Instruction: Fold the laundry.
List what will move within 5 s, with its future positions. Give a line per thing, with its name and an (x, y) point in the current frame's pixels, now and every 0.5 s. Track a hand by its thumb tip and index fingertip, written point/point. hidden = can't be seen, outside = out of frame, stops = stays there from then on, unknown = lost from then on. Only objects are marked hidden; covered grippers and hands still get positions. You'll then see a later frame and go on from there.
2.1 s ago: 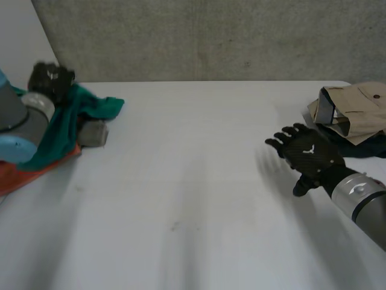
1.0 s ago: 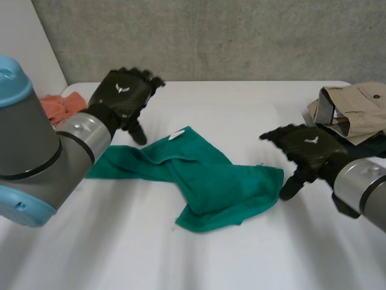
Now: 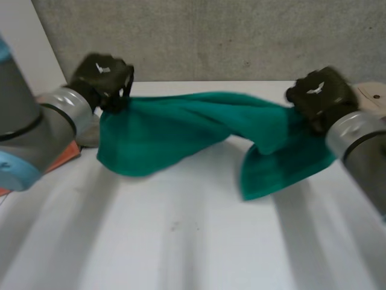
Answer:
green towel: (214, 138) (225, 134) (199, 36) (212, 110) (220, 154) (220, 154) (222, 153) (225, 152) (233, 156) (235, 160) (235, 160)
left robot hand: (119, 109)/(126, 98) (135, 139)/(142, 128) outside outside (161, 200)/(178, 174) (160, 197)/(177, 172) (160, 196)/(177, 170) (158, 195)/(175, 166) (148, 191)/(167, 150) (139, 199)/(157, 167) (145, 196)/(160, 173)
right robot hand: (314, 130)/(296, 109) (326, 120)/(309, 102) (329, 31)/(320, 16) (319, 111)/(300, 79) (309, 162)/(286, 123) (298, 171)/(279, 139) (300, 159)/(283, 136) (311, 150)/(295, 133) (349, 179)/(330, 158) (359, 182)/(341, 164) (357, 185)/(340, 167)

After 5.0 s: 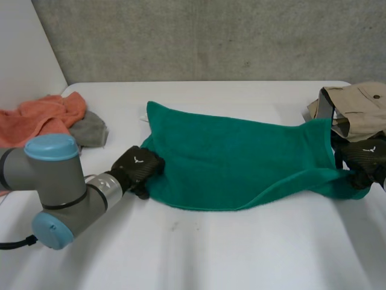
green towel: (235, 160) (241, 152) (217, 150) (217, 101) (208, 59) (200, 149) (194, 162) (196, 142) (193, 138) (244, 162) (221, 66)
left robot hand: (145, 196)/(160, 173) (140, 169)/(147, 153) (81, 136)/(92, 115) (101, 85)/(110, 74) (98, 70)/(106, 60) (110, 188)/(121, 172) (105, 193)/(119, 174) (125, 113)/(140, 89) (119, 112)/(134, 89) (95, 178)/(112, 156) outside
right robot hand: (357, 185)/(340, 167) (359, 178)/(344, 162) (384, 124)/(374, 114) (346, 89)/(333, 75) (327, 69)/(319, 56) (328, 179)/(306, 154) (320, 213)/(293, 171) (209, 196)/(208, 141) (277, 171)/(273, 157) (379, 138)/(356, 119) outside

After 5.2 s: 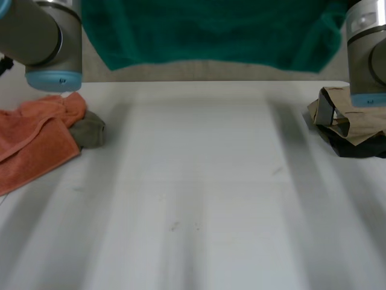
green towel: (211, 27) (204, 118) (215, 140) (226, 162) (238, 177) (251, 180) (240, 180) (216, 181) (215, 186) (195, 186) (189, 188)
left robot hand: outside (111, 147)/(120, 130) (119, 146)/(128, 126) (126, 145)/(135, 123) (132, 150)/(142, 121) (133, 162)/(146, 121) (125, 168)/(140, 116) (114, 170)/(129, 111) (146, 171)/(166, 113) (137, 162)/(154, 99) (166, 195)/(176, 133)
right robot hand: outside (300, 136)/(286, 121) (309, 137)/(296, 115) (318, 138)/(305, 109) (337, 149)/(327, 121) (371, 174)/(366, 157) (301, 192)/(287, 173) (185, 214)/(147, 182) (268, 215)/(244, 187) (208, 216)/(178, 187) (211, 195)/(191, 148)

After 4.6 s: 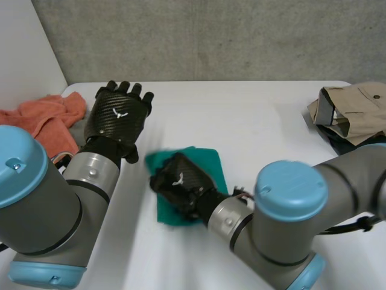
green towel: (190, 186) (189, 188) (188, 189) (186, 188) (201, 163) (304, 88) (367, 69) (371, 100) stops
orange towel: (36, 139) (36, 139) (36, 139) (36, 139) (36, 139) (36, 139) (36, 139) (36, 139) (36, 139) (38, 133) (113, 102)
left robot hand: (133, 160)/(149, 95) (174, 204)/(183, 143) (163, 176)/(178, 112) (163, 164)/(182, 101) (166, 160)/(188, 95) (186, 155)/(215, 84) (210, 164)/(245, 88) (226, 179)/(267, 104) (133, 139)/(150, 73) (49, 139)/(55, 110) (115, 101)/(124, 76)
right robot hand: (187, 216)/(155, 187) (217, 190)/(200, 138) (221, 204)/(198, 149) (209, 217)/(183, 170) (214, 179)/(193, 148) (321, 95)/(310, 70) outside outside (296, 134)/(277, 72) (290, 182)/(264, 128) (300, 186)/(276, 133)

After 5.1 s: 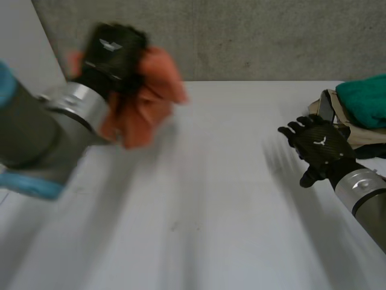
orange towel: (131, 95) (170, 131) (208, 167) (236, 180) (251, 159) (256, 175) (246, 151) (237, 144) (223, 138) (234, 139) (229, 53)
left robot hand: (134, 89)/(144, 63) (173, 141)/(190, 107) (211, 192)/(237, 150) (208, 196)/(234, 154) (141, 127)/(154, 97) (138, 145)/(145, 126) (140, 130)/(145, 109) (144, 100)/(150, 77) (115, 90)/(121, 67) (125, 159)/(133, 140) outside
right robot hand: (303, 184)/(280, 129) (301, 192)/(279, 139) (298, 200)/(278, 149) (308, 185)/(289, 142) (335, 134)/(320, 109) (309, 134)/(296, 116) (309, 163)/(291, 121) (278, 192)/(267, 158) (327, 135)/(313, 115) (337, 120)/(320, 106) (328, 30)/(323, 24)

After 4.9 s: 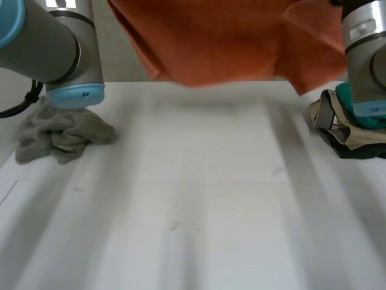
orange towel: (229, 36) (227, 121) (229, 140) (236, 117) (236, 153) (221, 51) (205, 123) (203, 148) (204, 148) (208, 151) (215, 172)
left robot hand: outside (121, 131)/(125, 112) (117, 130)/(121, 111) (81, 106)/(84, 86) (100, 119)/(105, 106) (82, 32)/(88, 23) (96, 132)/(96, 106) (98, 171)/(116, 137) (104, 175)/(125, 151) (90, 185)/(105, 169) (79, 193)/(92, 175)
right robot hand: (335, 3)/(330, 0) (300, 137)/(293, 122) (314, 175)/(309, 159) (372, 110)/(366, 98) (358, 124)/(344, 109) (344, 41)/(337, 27) (315, 138)/(306, 121) (313, 172)/(302, 154) (317, 177)/(306, 158) (337, 184)/(322, 166) (355, 196)/(335, 177)

